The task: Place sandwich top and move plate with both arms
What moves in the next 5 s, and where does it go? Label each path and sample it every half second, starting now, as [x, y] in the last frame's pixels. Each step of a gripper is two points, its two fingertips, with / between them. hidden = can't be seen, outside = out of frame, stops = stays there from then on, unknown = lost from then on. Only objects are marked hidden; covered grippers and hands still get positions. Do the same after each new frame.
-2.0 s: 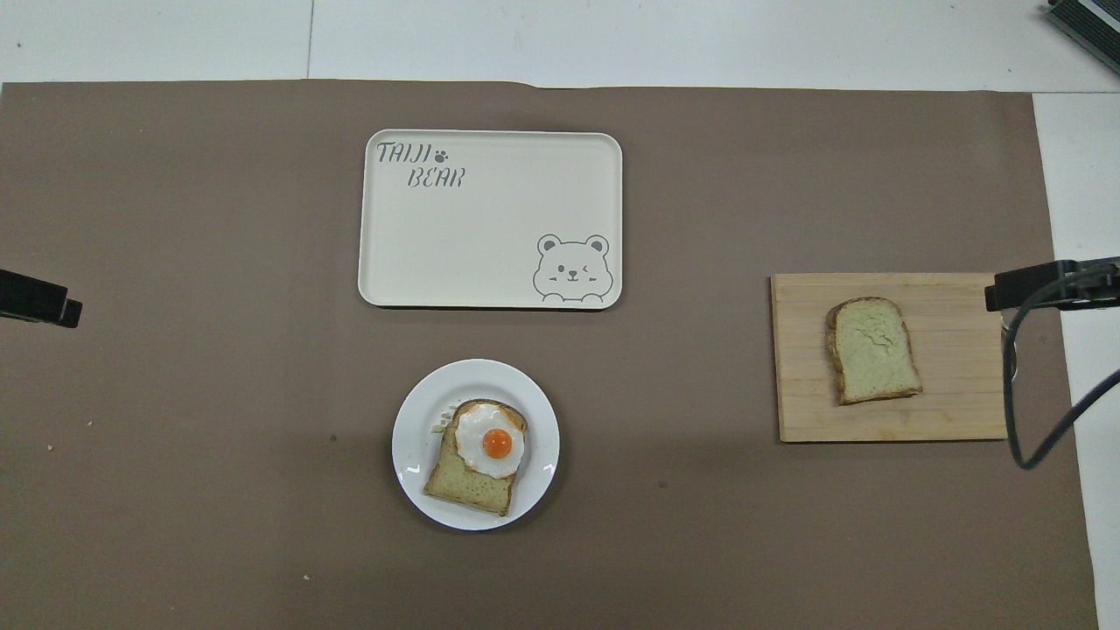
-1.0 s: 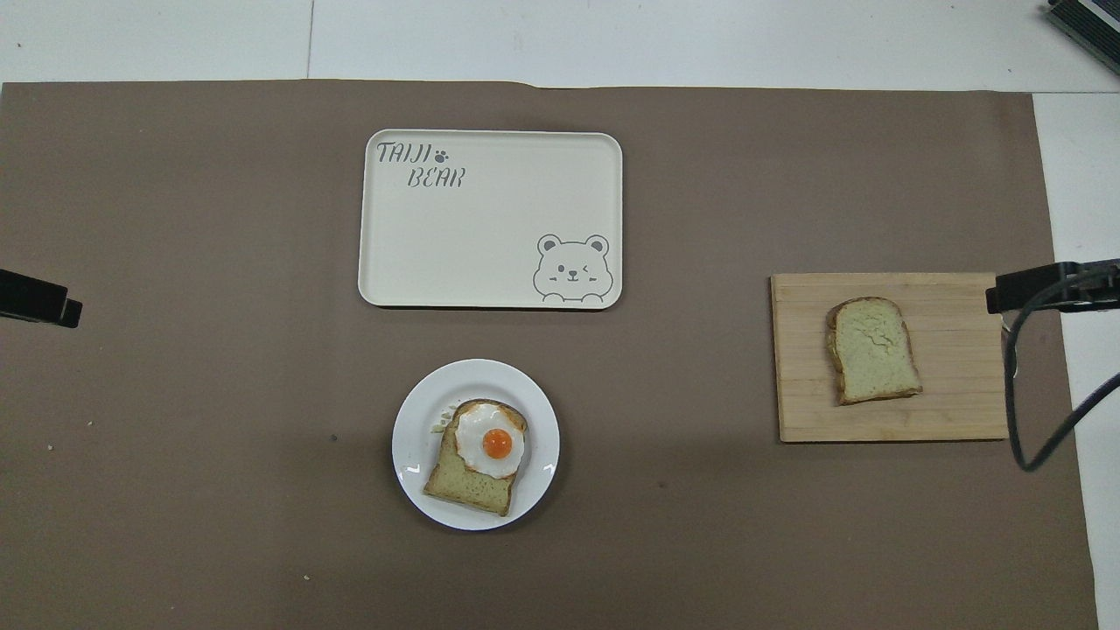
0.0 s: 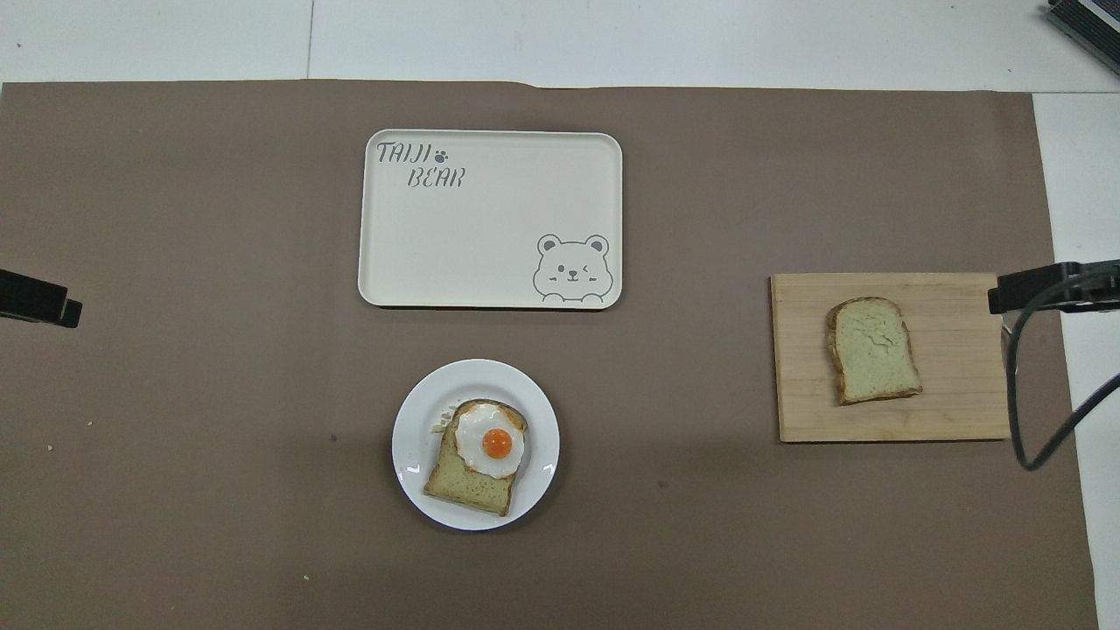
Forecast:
robot's left gripper: [59, 309]/outside [59, 309]/outside [59, 309]/outside [59, 309]/outside [59, 309]/outside [59, 309]/outside [59, 309]/outside [59, 309]/outside [55, 305]/outside [47, 295]/outside [32, 317]/outside
robot's right gripper: [1100, 299]/[998, 301] [1084, 288]/[986, 289] [1051, 271]/[960, 273] [1041, 268]/[961, 281] [997, 274]/[927, 287] [971, 311]/[911, 324] [950, 334]/[894, 347] [934, 342]/[881, 353] [925, 348]/[877, 358] [904, 351]/[889, 354] [902, 351]/[898, 352]

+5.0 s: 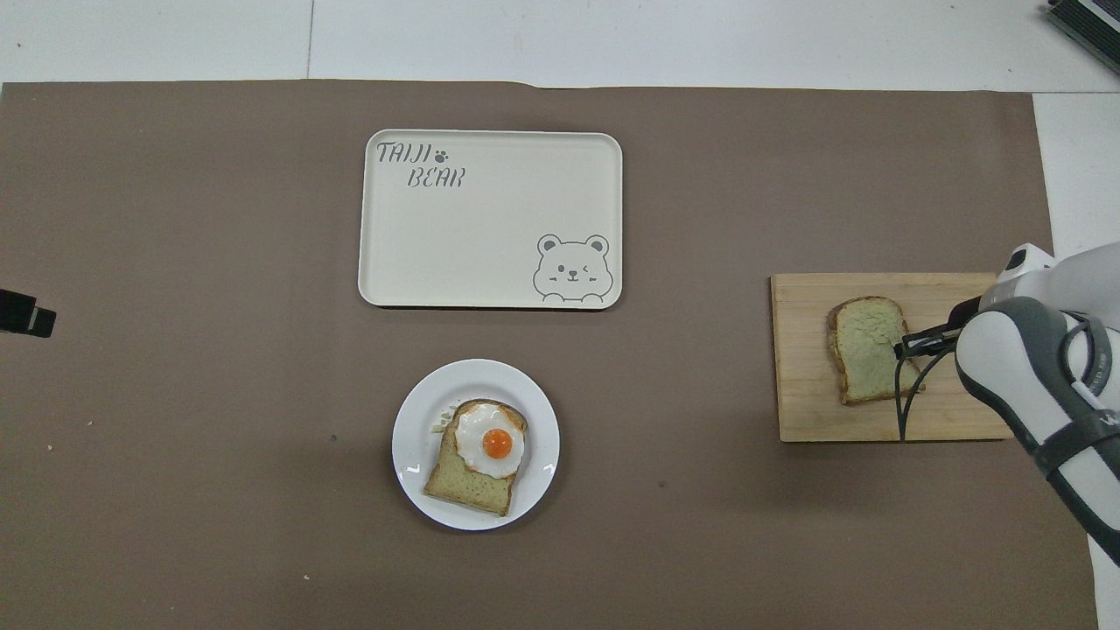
plain bread slice: [873, 350] [894, 331] [877, 326] [820, 322] [733, 316] [689, 314] [621, 326] [533, 352] [493, 382] [474, 408] [470, 428]
robot's right gripper: [902, 351]/[898, 352] [926, 332]/[922, 333] [940, 324]/[936, 324] [854, 327]/[850, 328] [765, 321]/[760, 322] [729, 321]/[724, 321] [653, 334]/[647, 334] [557, 364]/[551, 364] [532, 388]/[527, 388] [507, 421]/[502, 421] [502, 437]/[497, 437]

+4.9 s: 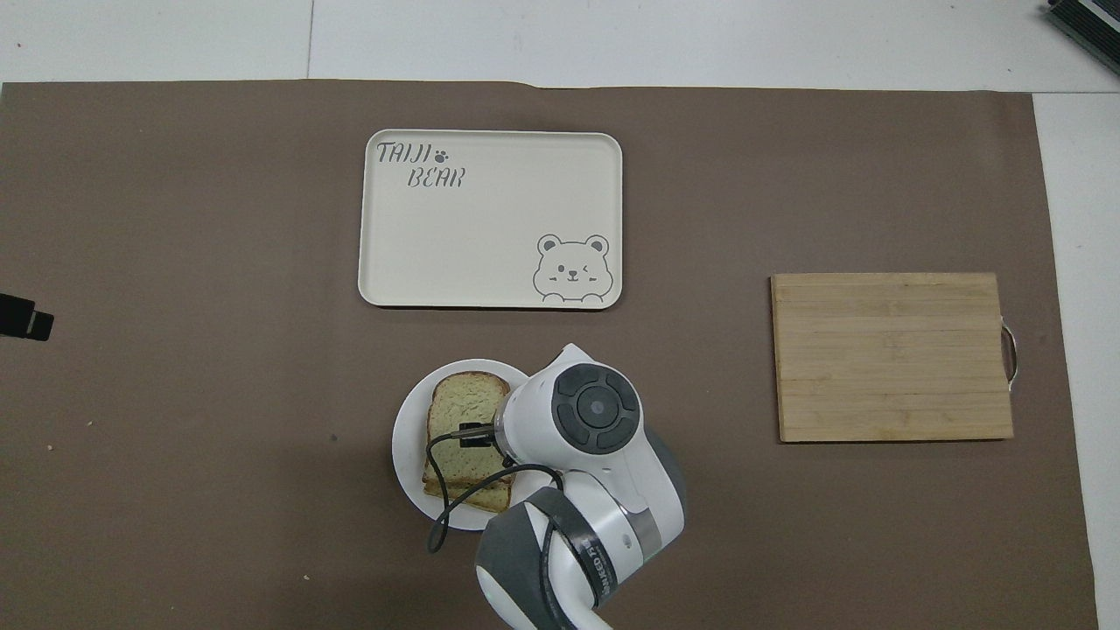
robot's left gripper: [29, 321]/outside [29, 321]/outside [43, 324]/outside [152, 348]/[71, 334] [265, 370]/[204, 365] [338, 403]/[302, 401] [369, 436]/[350, 433] [396, 441]/[379, 439] [398, 451]/[385, 451] [407, 455]/[398, 455] [405, 457]/[403, 457]
robot's right gripper: [501, 435]/[496, 436] [519, 439]/[492, 440] [572, 368]/[506, 367] [672, 301]/[602, 297] [755, 274]/[675, 269] [842, 273]/[754, 265] [935, 268]/[837, 258] [1053, 272]/[951, 272] [1071, 302]/[968, 303] [1041, 291]/[943, 294] [1069, 286]/[967, 296]

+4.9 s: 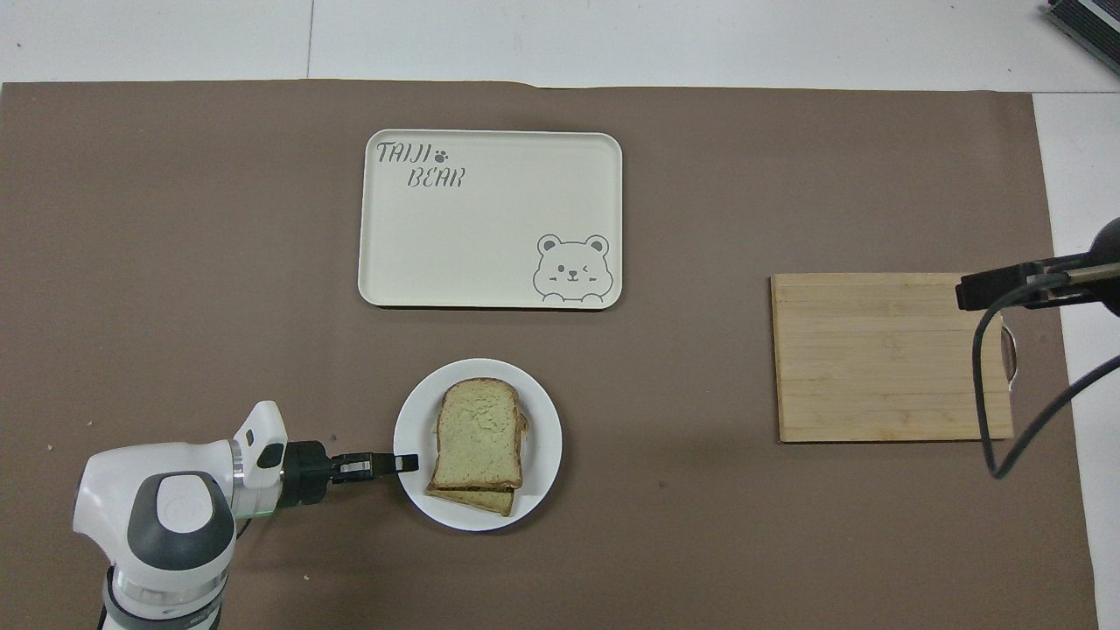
plain bread slice: [478, 434] [472, 418] [434, 324] [444, 224] [473, 200] [485, 189] [487, 202] stops
round white plate: [478, 445] [472, 430] [436, 335] [444, 236] [473, 212] [485, 201] [485, 213] [484, 220] stops
bread slice with fried egg: [478, 457] [472, 442] [438, 350] [446, 251] [474, 227] [484, 215] [483, 227] stops
robot's left gripper: [405, 457]/[403, 457] [399, 445]/[398, 445] [359, 356]/[358, 357] [361, 254]/[360, 255] [407, 226]/[405, 227] [420, 215]/[418, 216] [418, 219]/[417, 220] [421, 232]/[409, 235] [389, 222]/[357, 225] [309, 190]/[251, 187] [165, 216]/[81, 201]

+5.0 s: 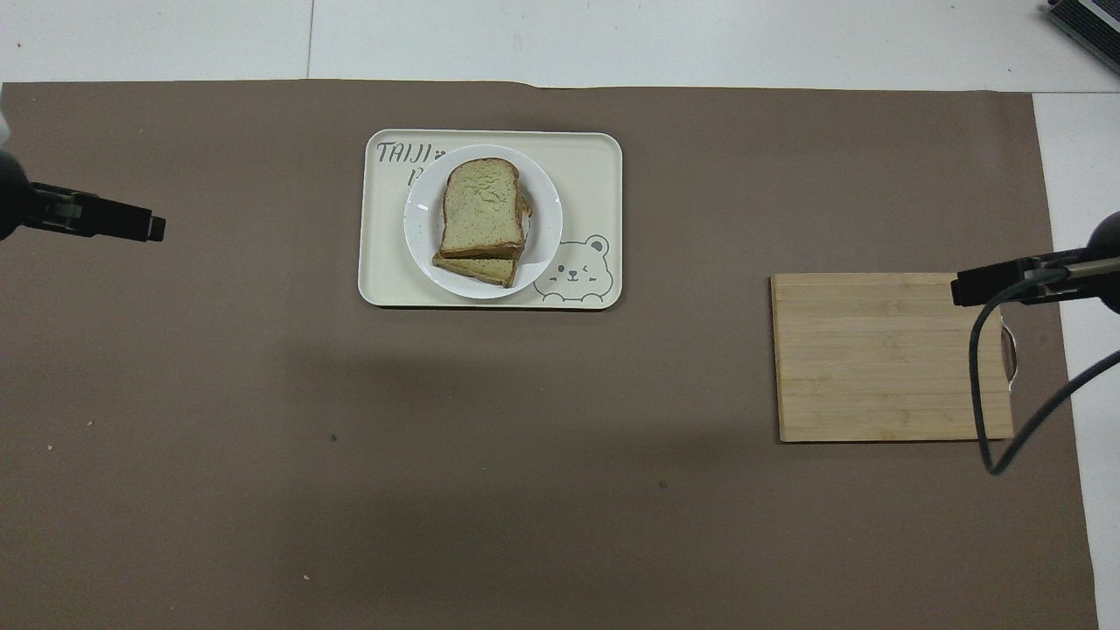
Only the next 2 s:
robot's left gripper: [161, 218]/[76, 202] [60, 303]/outside [32, 316]/outside [17, 301]/outside [11, 301]/outside

